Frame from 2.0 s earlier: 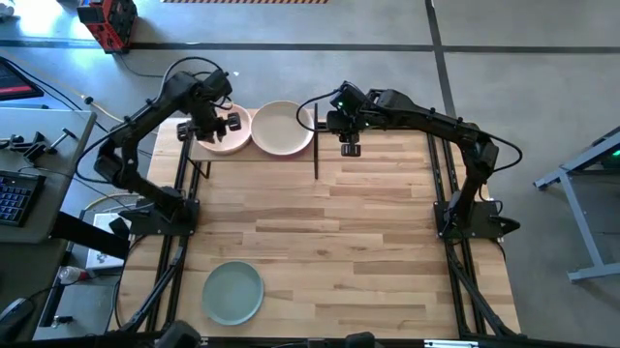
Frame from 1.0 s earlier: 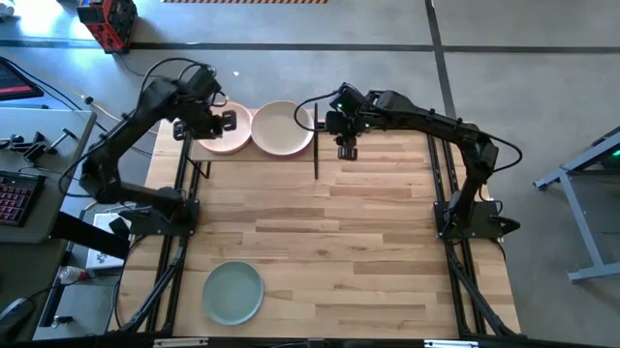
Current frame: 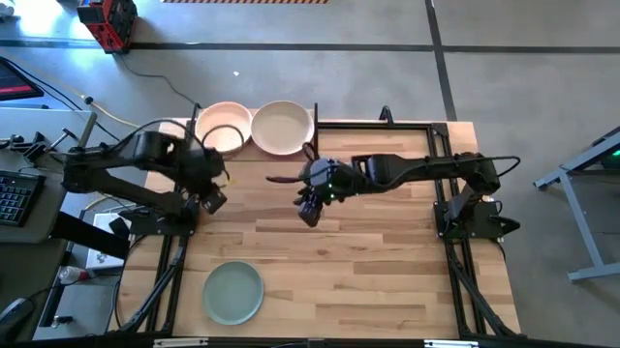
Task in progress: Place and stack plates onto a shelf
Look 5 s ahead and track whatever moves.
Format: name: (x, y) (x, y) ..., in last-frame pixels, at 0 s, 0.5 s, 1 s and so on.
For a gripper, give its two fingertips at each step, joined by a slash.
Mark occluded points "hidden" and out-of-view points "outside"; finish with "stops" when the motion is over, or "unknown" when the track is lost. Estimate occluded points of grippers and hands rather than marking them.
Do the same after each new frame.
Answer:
green plate: (232, 293) (232, 293) (232, 293) (232, 293) (232, 293) (233, 293) (238, 294) (248, 261) (258, 228) (257, 178) (238, 119)
robot's left gripper: (215, 192)/(218, 196) (219, 227)/(221, 231) (225, 252)/(226, 256) (226, 262)/(227, 267) (225, 262)/(227, 267) (227, 264)/(227, 265) (230, 264)/(230, 264) (235, 248)/(235, 248) (243, 220)/(243, 220) (234, 174)/(234, 174) (210, 123)/(210, 123)
robot's right gripper: (294, 200)/(298, 193) (294, 202)/(299, 195) (294, 200)/(299, 193) (294, 200)/(299, 193) (295, 202)/(300, 195) (295, 208)/(300, 201) (295, 204)/(300, 196) (296, 182)/(301, 175) (302, 140)/(307, 132) (310, 120)/(315, 112) (313, 116)/(316, 108)

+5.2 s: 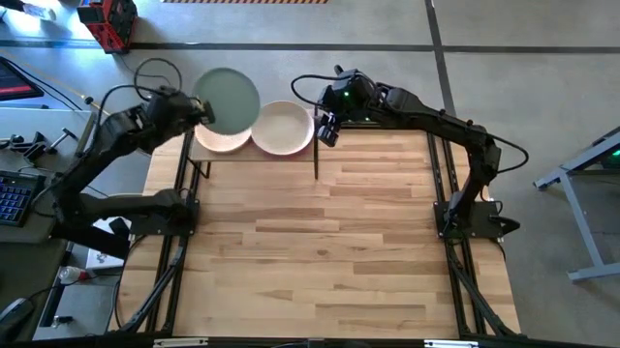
green plate: (226, 101) (214, 104) (217, 107) (221, 114) (222, 117) (223, 120) (223, 125) stops
robot's left gripper: (196, 110)/(196, 110) (179, 115)/(179, 115) (186, 118)/(186, 118) (188, 124)/(188, 124) (195, 127)/(195, 127) (194, 127)/(195, 127) (188, 130)/(192, 129) (196, 136)/(200, 136) (243, 132)/(246, 135) (242, 167)/(244, 170) (236, 185)/(236, 188)
robot's right gripper: (315, 117)/(319, 109) (317, 123)/(321, 115) (320, 125)/(323, 117) (324, 129)/(327, 121) (326, 133)/(328, 125) (327, 134)/(329, 126) (327, 134)/(329, 126) (329, 136)/(331, 127) (343, 158)/(347, 152) (317, 178)/(321, 173) (302, 193)/(305, 188)

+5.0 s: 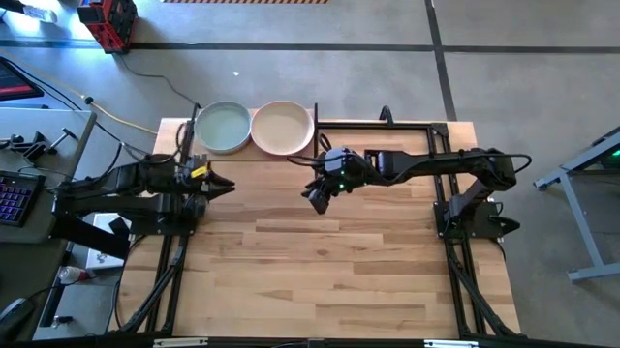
robot's left gripper: (236, 185)/(236, 188) (233, 187)/(233, 191) (239, 192)/(239, 195) (244, 196)/(244, 200) stops
robot's right gripper: (302, 193)/(305, 188) (299, 201)/(302, 195) (295, 208)/(298, 202) (296, 216)/(298, 210) (322, 190)/(324, 182) (351, 185)/(351, 177) (378, 194)/(378, 186) (391, 196)/(390, 189) (389, 200)/(389, 193) (386, 203)/(386, 197) (386, 203)/(386, 197)

